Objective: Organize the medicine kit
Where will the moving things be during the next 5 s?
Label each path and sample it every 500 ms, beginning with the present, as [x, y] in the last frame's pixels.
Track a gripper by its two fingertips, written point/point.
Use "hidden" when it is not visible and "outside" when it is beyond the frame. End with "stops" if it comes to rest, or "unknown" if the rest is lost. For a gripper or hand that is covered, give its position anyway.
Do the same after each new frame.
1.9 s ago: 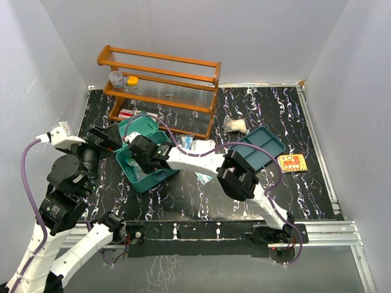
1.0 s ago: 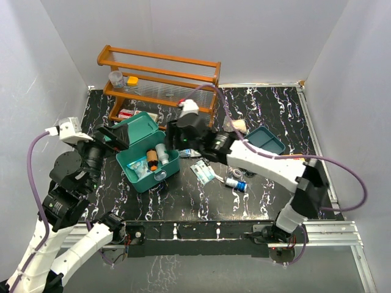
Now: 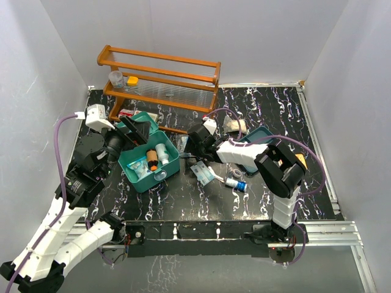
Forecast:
clear bag of blue-white wipes: [185, 145] [184, 145] [183, 145] [182, 144] [182, 144] [185, 143] [188, 142] [192, 135] [164, 145] [143, 160] [137, 163]
robot's left gripper: [128, 127]/[149, 121] [127, 128]/[148, 121] [126, 129]/[147, 122] [126, 128]/[147, 122] [126, 128]/[146, 122] [126, 129]/[146, 122] [125, 129]/[146, 122] [122, 128]/[143, 122] [106, 126]/[129, 119] stops
robot's right gripper: [187, 148]/[197, 151] [187, 146]/[194, 148] [185, 147]/[191, 149] [183, 146]/[194, 149] [180, 151]/[190, 156] [184, 148]/[188, 150] [191, 149]/[193, 150] [195, 142]/[197, 142] [163, 147]/[165, 146] [148, 165]/[150, 165] [140, 169]/[142, 169]

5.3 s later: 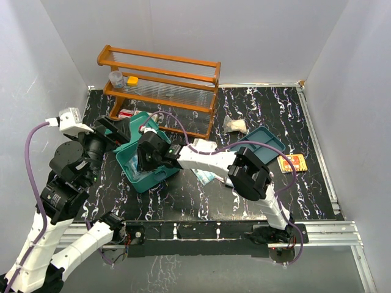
white gauze packet: [203, 148] [203, 148] [203, 148] [203, 148] [202, 148] [201, 148] [201, 145] [201, 141] [198, 141] [190, 154] [187, 163]
robot's left gripper: [105, 125]/[128, 117] [104, 125]/[127, 117] [105, 125]/[128, 118] [123, 123]/[145, 122] [126, 123]/[148, 121] [123, 121]/[145, 117] [123, 123]/[145, 119] [138, 132]/[159, 128] [162, 143]/[181, 144] [170, 151]/[187, 153] [178, 156]/[190, 158]
robot's right gripper: [138, 169]/[141, 169] [138, 164]/[149, 162] [168, 135]/[181, 136] [210, 144]/[223, 150] [208, 145]/[219, 152] [205, 148]/[214, 155] [209, 150]/[211, 152] [211, 144]/[214, 146] [208, 142]/[210, 143] [198, 151]/[199, 151] [197, 156]/[198, 156]

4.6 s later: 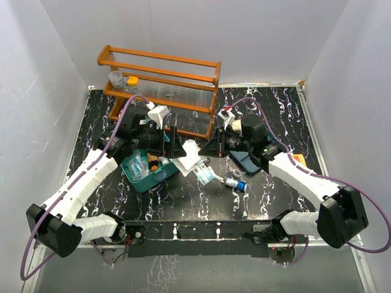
white gauze packet: [188, 157] [186, 165] [187, 166] [169, 156] [141, 154] [136, 160] [133, 158] [139, 159] [142, 163] stops
robot's left gripper: [169, 151]/[186, 154] [183, 160]/[190, 161] [184, 164]/[185, 164] [157, 150]/[160, 150] [136, 154]/[139, 152] [129, 159]/[132, 158] [128, 157]/[131, 156] [136, 157]/[138, 156] [132, 161]/[138, 158] [126, 160]/[134, 156] [143, 163]/[146, 162]
robot's right gripper: [198, 152]/[199, 152] [197, 157]/[198, 157] [196, 159]/[198, 156] [202, 141]/[212, 138] [203, 147]/[213, 147] [201, 147]/[211, 148] [201, 147]/[211, 148] [200, 148]/[210, 149] stops

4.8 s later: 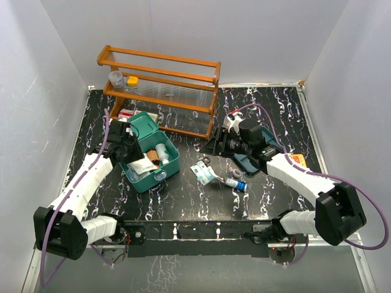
clear bag of beige gloves: [235, 125] [235, 125] [235, 125] [235, 125] [235, 125] [234, 126] [230, 127] [228, 127] [230, 125] [217, 139] [195, 157]
robot's left gripper: [138, 158]/[143, 156] [140, 169]/[144, 168] [138, 168]/[143, 167] [139, 154]/[146, 152] [147, 141]/[159, 140] [152, 137]/[164, 139] [149, 132]/[163, 136] [150, 133]/[163, 136] [152, 135]/[165, 138] [164, 138]/[176, 139] [173, 152]/[184, 149]
robot's right gripper: [200, 150]/[210, 152] [200, 150]/[210, 151] [202, 148]/[212, 150] [218, 139]/[230, 143] [236, 129]/[250, 135] [238, 119]/[249, 122] [235, 125]/[246, 127] [231, 128]/[237, 128] [235, 125]/[237, 126] [228, 136]/[230, 137] [197, 155]/[199, 154]

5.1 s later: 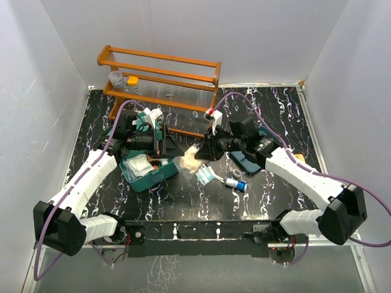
clear bag of beige gloves: [189, 161] [185, 168] [178, 171] [170, 166] [158, 156] [145, 151] [140, 160] [140, 163] stops
robot's left gripper: [174, 156]/[184, 153] [176, 165]/[182, 163] [179, 171]/[184, 169] [180, 173]/[182, 173] [170, 162]/[172, 161] [143, 148]/[146, 146] [141, 160]/[144, 158] [136, 163]/[139, 161] [137, 159]/[140, 158] [126, 160]/[136, 154] [133, 155]/[140, 151]
robot's right gripper: [195, 156]/[196, 155] [189, 162]/[190, 161] [182, 164]/[183, 162] [182, 166]/[185, 163] [189, 145]/[199, 139] [193, 147]/[203, 144] [190, 147]/[201, 145] stops

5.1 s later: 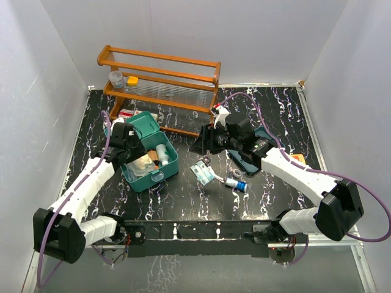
light blue flat packet: [202, 172] [202, 172] [202, 172] [202, 172] [201, 173] [199, 172] [196, 172] [196, 172] [196, 172] [194, 169] [196, 158]
robot's left gripper: [135, 155]/[144, 151] [133, 162]/[147, 155] [133, 164]/[146, 157] [135, 149]/[150, 142] [144, 136]/[158, 134] [144, 138]/[158, 137] [143, 138]/[158, 136] [142, 137]/[157, 136] [141, 137]/[156, 135] [140, 138]/[156, 136] [149, 149]/[164, 146]
robot's right gripper: [190, 148]/[200, 146] [191, 151]/[201, 149] [193, 150]/[204, 148] [203, 160]/[215, 159] [204, 172]/[213, 171] [202, 174]/[208, 173] [200, 173]/[206, 173] [199, 172]/[206, 171] [198, 172]/[203, 172] [199, 168]/[201, 168] [202, 155]/[203, 155]

